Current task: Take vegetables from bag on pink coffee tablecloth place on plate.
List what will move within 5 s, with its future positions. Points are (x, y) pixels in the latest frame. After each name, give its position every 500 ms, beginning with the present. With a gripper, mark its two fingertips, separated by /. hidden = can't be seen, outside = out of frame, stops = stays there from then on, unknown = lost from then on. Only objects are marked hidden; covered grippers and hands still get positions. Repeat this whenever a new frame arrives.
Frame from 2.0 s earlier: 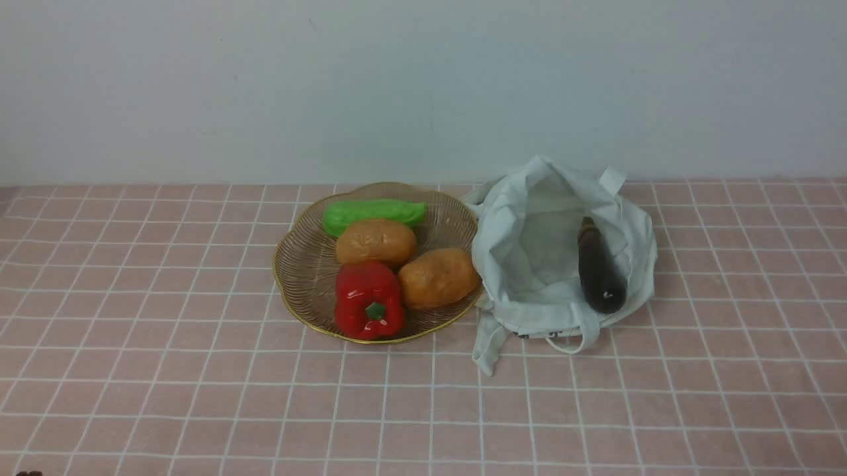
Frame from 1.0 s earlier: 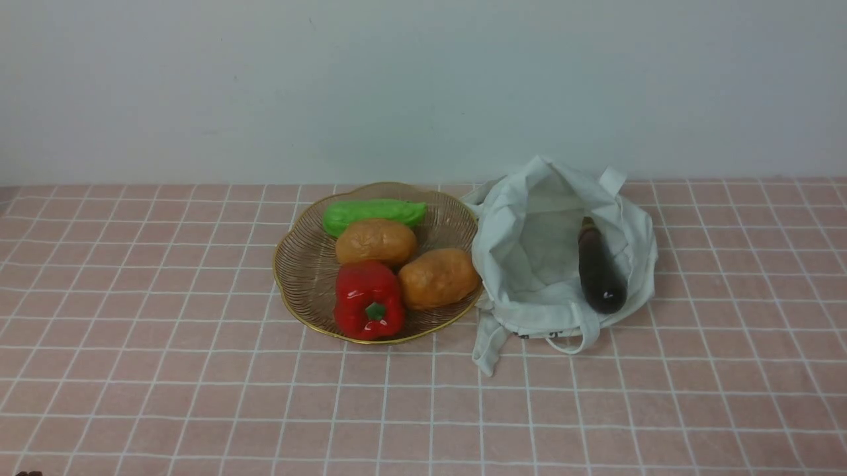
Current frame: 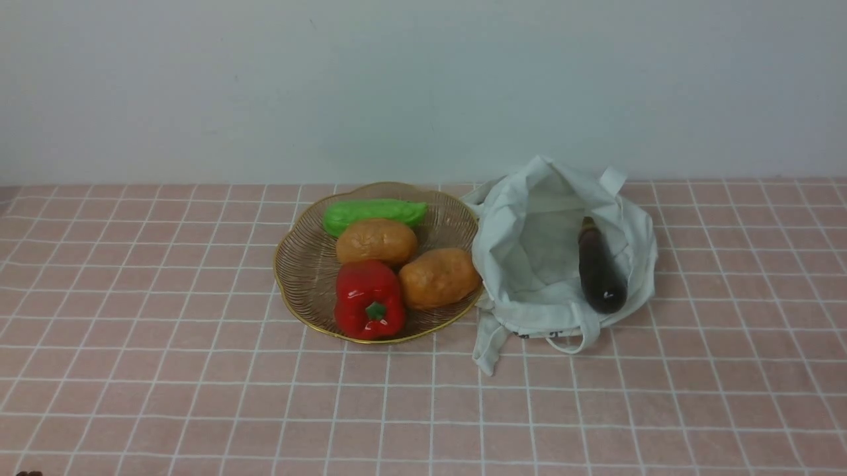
dark purple eggplant: (600, 270) (600, 270) (600, 270) (600, 271) (601, 276) (602, 281) (603, 283) (605, 281) (612, 278) (580, 275) (445, 257)
robot's right gripper: outside outside (666, 293)/(674, 292) (600, 260)/(636, 259) (585, 286)/(619, 286) (599, 272)/(634, 272) (601, 300)/(646, 295) (557, 286)/(601, 275) (587, 304)/(622, 291) (579, 303)/(612, 298) (401, 249)/(433, 247)

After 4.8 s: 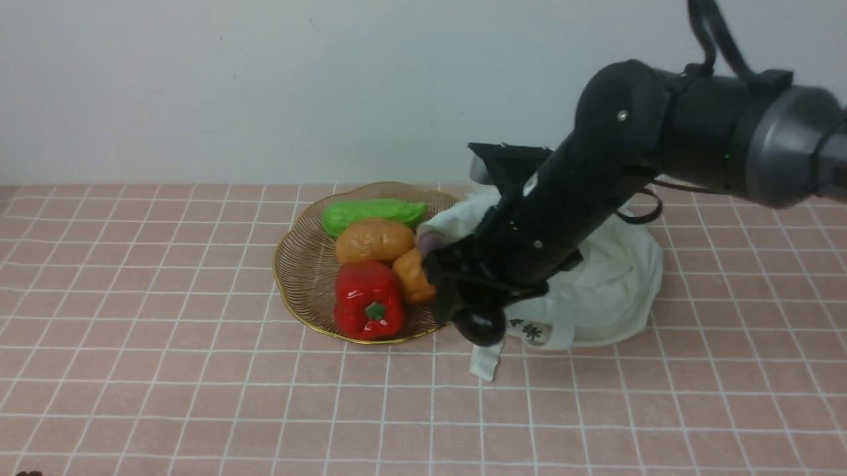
dark purple eggplant: (462, 292) (420, 204) (413, 196) (441, 233) (459, 229) stops
white cloth bag: (553, 270) (559, 268) (556, 271) (578, 278) stops
green cucumber: (373, 216) (373, 216) (373, 216) (396, 217) stops
brown potato: (431, 274) (430, 272) (431, 275) (447, 307) (435, 305) stops
robot's right gripper: (439, 310)/(472, 306) (399, 229)/(430, 226) (396, 221)/(423, 219) (413, 284)/(464, 265) (401, 178)/(460, 158) (603, 68)/(623, 59) outside outside outside outside outside

